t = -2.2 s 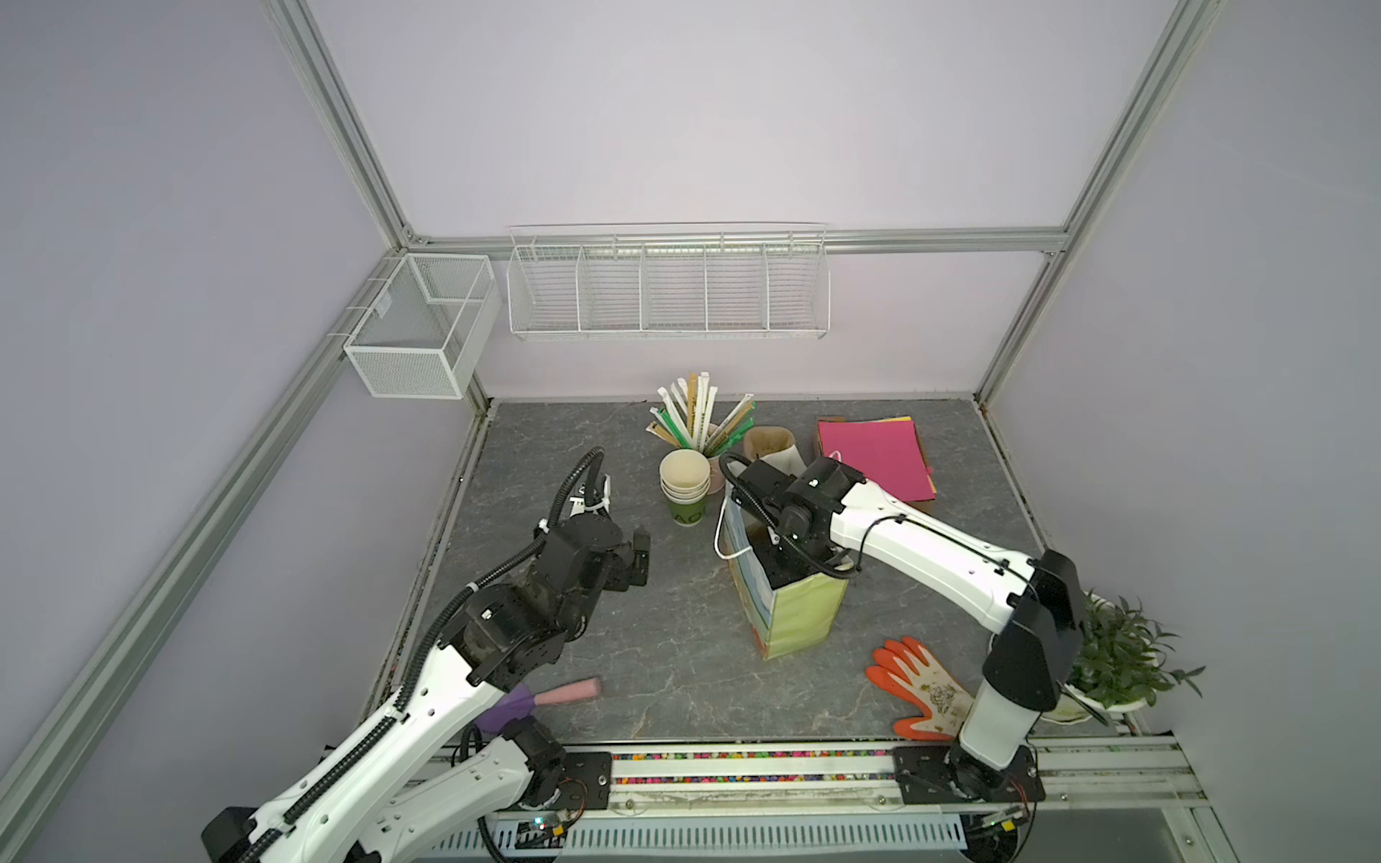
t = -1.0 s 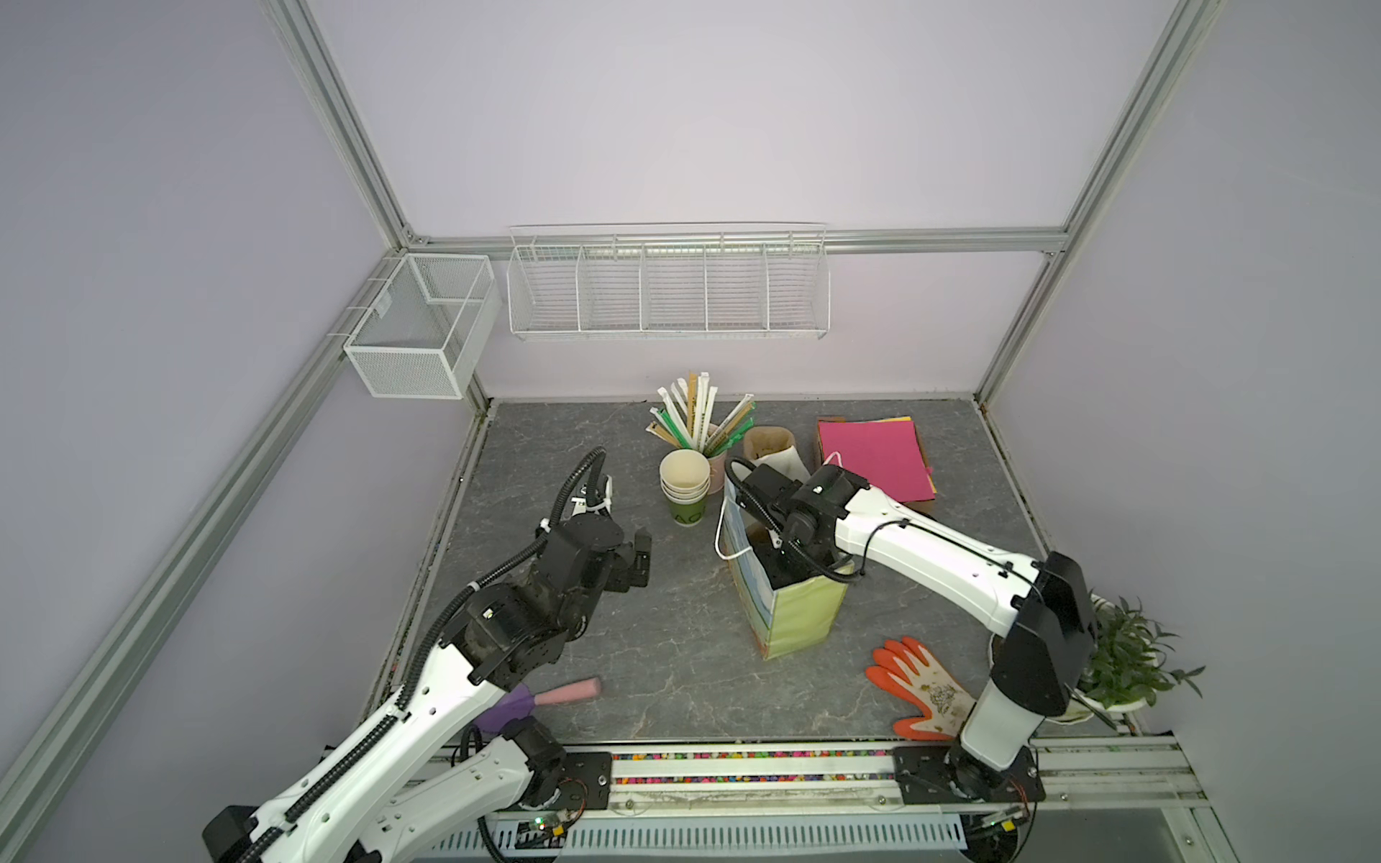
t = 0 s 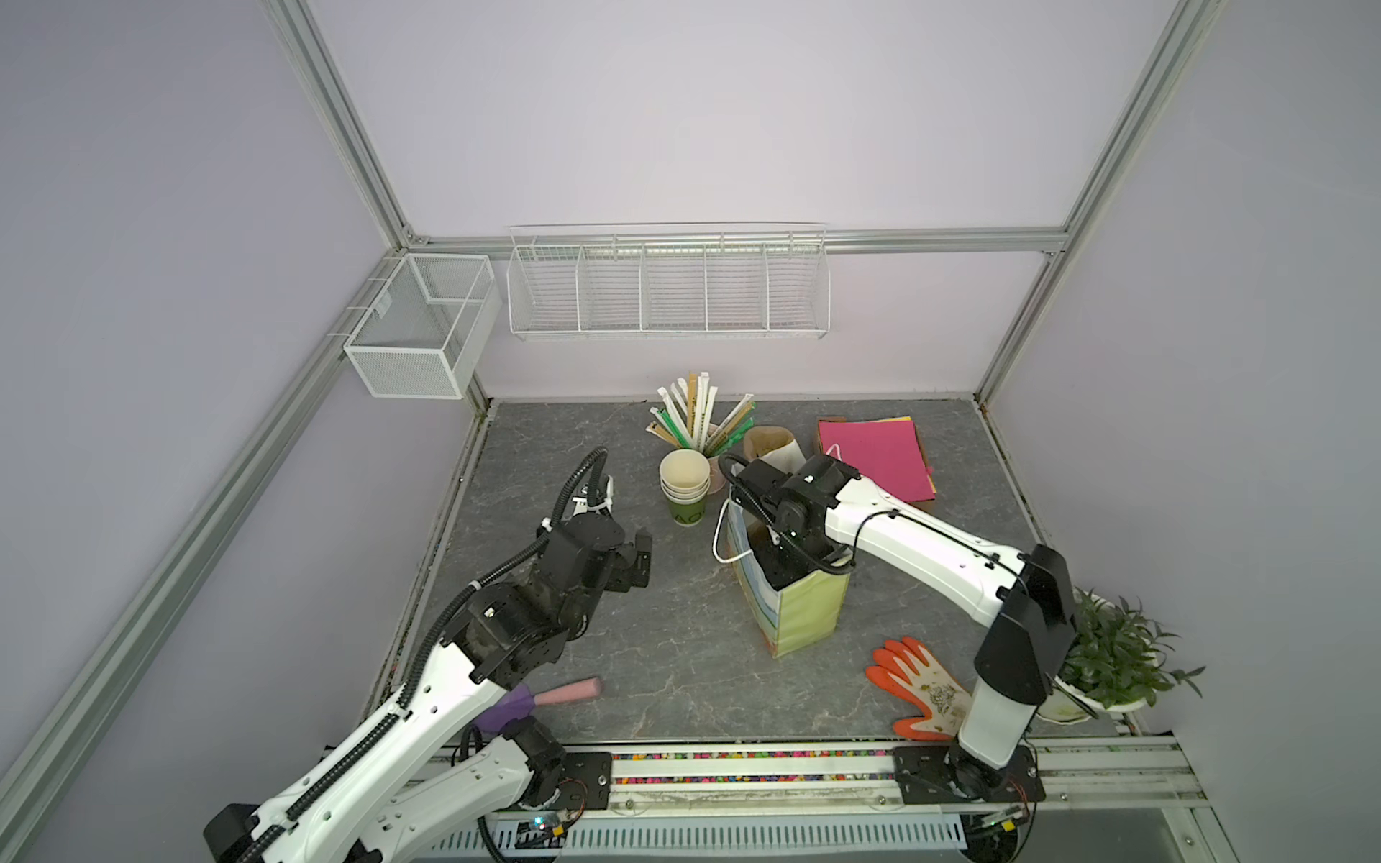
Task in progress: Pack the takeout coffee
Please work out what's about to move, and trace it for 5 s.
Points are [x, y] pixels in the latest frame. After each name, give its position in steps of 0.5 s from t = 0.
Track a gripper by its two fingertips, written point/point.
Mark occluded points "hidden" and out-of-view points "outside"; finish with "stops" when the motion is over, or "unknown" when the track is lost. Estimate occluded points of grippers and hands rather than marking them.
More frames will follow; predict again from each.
robot's left gripper: [576, 525]/[642, 533] [577, 526]/[643, 534] [578, 526]/[644, 534] [579, 526]/[645, 534] [580, 526]/[646, 535] [580, 527]/[646, 535] [577, 525]/[643, 533] [596, 460]/[651, 457] [647, 411]/[676, 410] [655, 404]/[674, 403] [660, 411]/[669, 411]
robot's right gripper: [769, 592]/[813, 581] [771, 590]/[822, 577] [772, 580]/[828, 565] [779, 572]/[830, 559] [773, 560]/[825, 547] [770, 536]/[823, 524] [758, 480]/[814, 471] [840, 512]/[896, 498] [897, 575]/[947, 556] [910, 602]/[957, 581] [912, 607]/[958, 586]

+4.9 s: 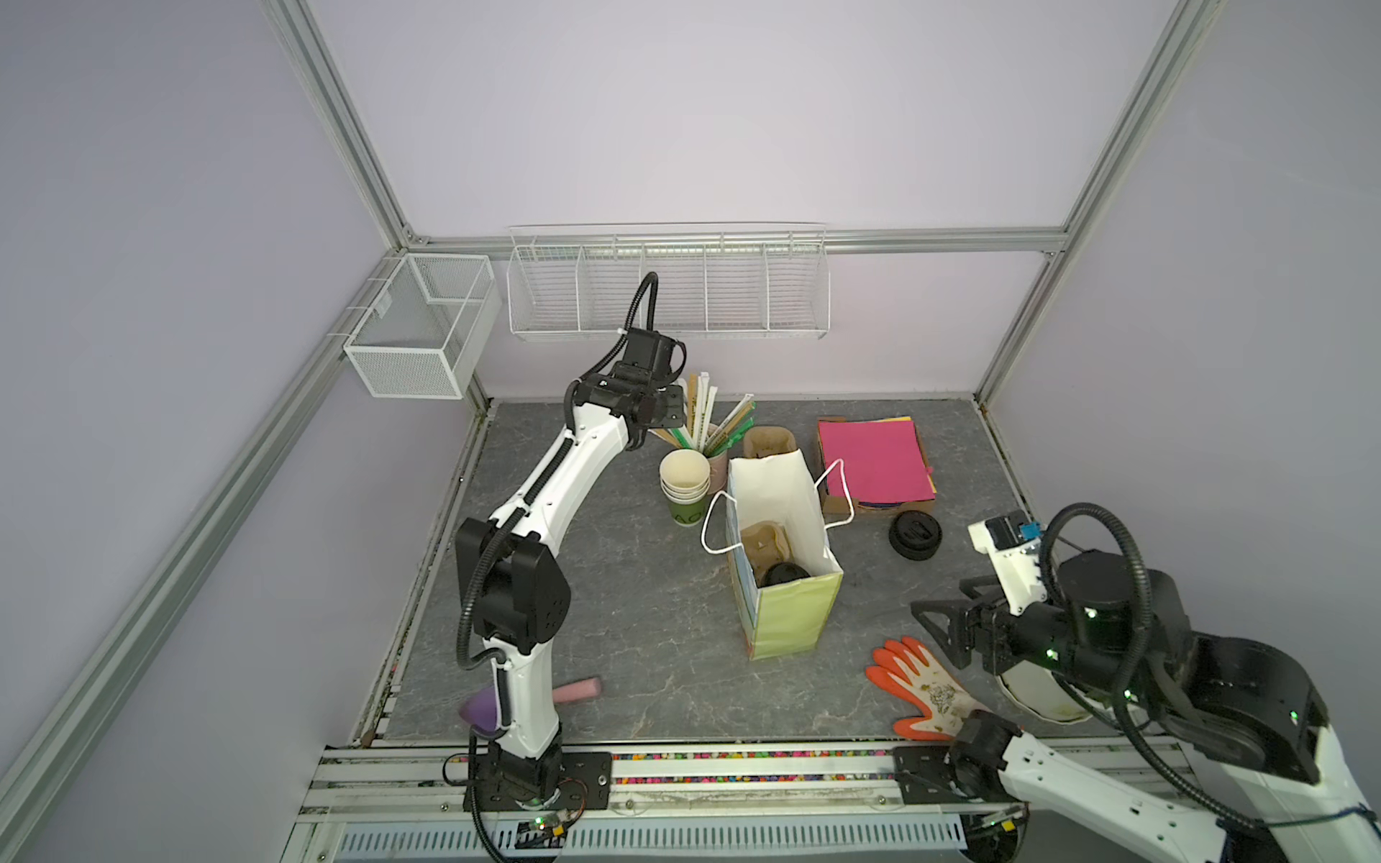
green straw: [682, 438] [686, 439] [694, 416] [709, 399] [747, 509] [740, 490] hidden hidden hidden hidden hidden
robot's left gripper: [659, 408]/[669, 408] [665, 411]/[666, 411] [649, 374]/[651, 374] [612, 366]/[616, 366] [707, 468]/[710, 469] [715, 465]/[718, 466] [724, 448]/[781, 476] [581, 462]/[660, 483] [534, 540]/[608, 552] [523, 542]/[598, 548] [523, 542]/[598, 548]
robot's right gripper: [911, 606]/[957, 585] [913, 607]/[959, 587] [910, 609]/[957, 590] [907, 590]/[960, 579] [902, 579]/[956, 576] [888, 587]/[939, 582] [875, 577]/[929, 574] [872, 494]/[922, 510] [848, 463]/[895, 479] [850, 473]/[882, 482] [859, 475]/[880, 481]

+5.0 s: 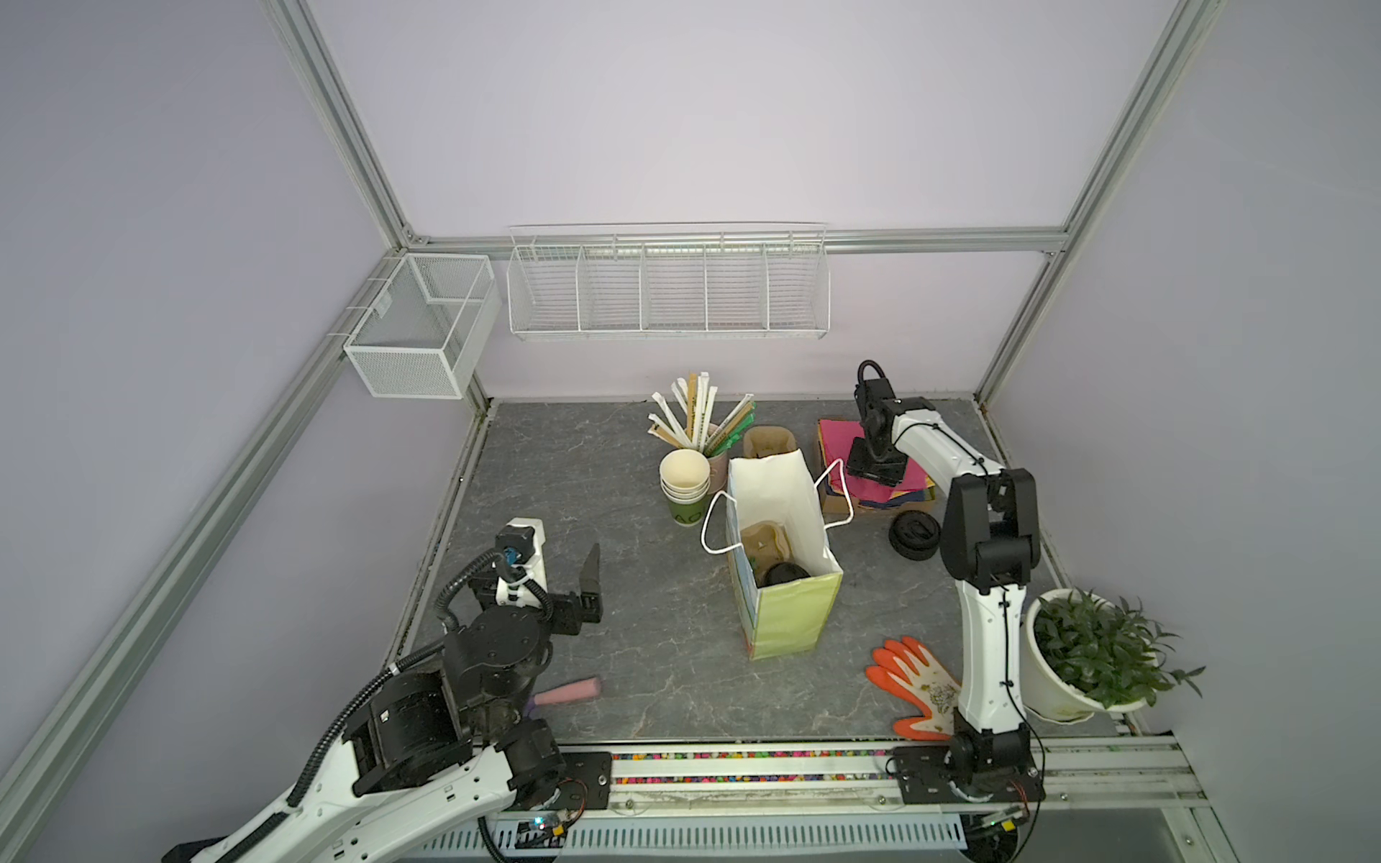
pink napkin: [874, 460] [874, 460] [874, 460] [876, 458] [875, 460] [875, 456] [891, 436] [907, 417] [903, 410] [821, 451] [789, 501]
robot's right gripper: [859, 475]/[880, 481] [864, 475]/[880, 480] [869, 472]/[879, 475] [880, 457]/[886, 459] [860, 471]/[890, 481] [866, 479]/[877, 483] [873, 474]/[876, 475] [884, 453]/[886, 454] [920, 414]/[922, 415] [839, 478]/[840, 478] [786, 535]/[788, 534]

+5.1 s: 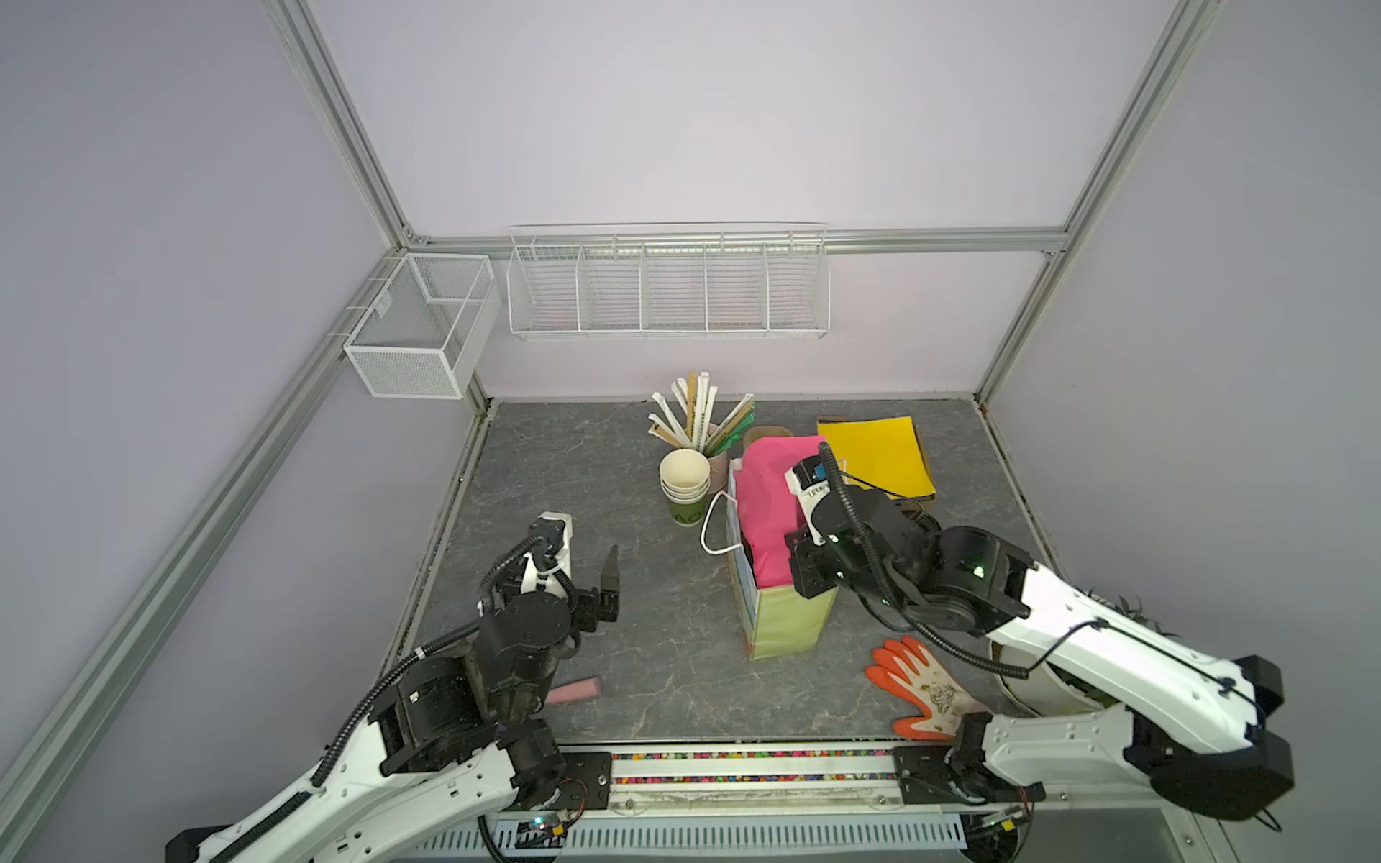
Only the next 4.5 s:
robot's left gripper: [542, 540]/[615, 550] [548, 539]/[620, 551] [551, 539]/[623, 551] [541, 541]/[614, 549] [538, 546]/[609, 545] [506, 542]/[567, 520] [491, 537]/[548, 515] [504, 526]/[558, 509] [509, 516]/[562, 500] [509, 514]/[562, 498]
robot's right gripper: [785, 540]/[787, 539] [765, 547]/[788, 538] [768, 520]/[796, 509] [862, 499]/[924, 480] [940, 531]/[1005, 528] [956, 533]/[1015, 550] [932, 522]/[983, 534] [914, 508]/[961, 514] stops

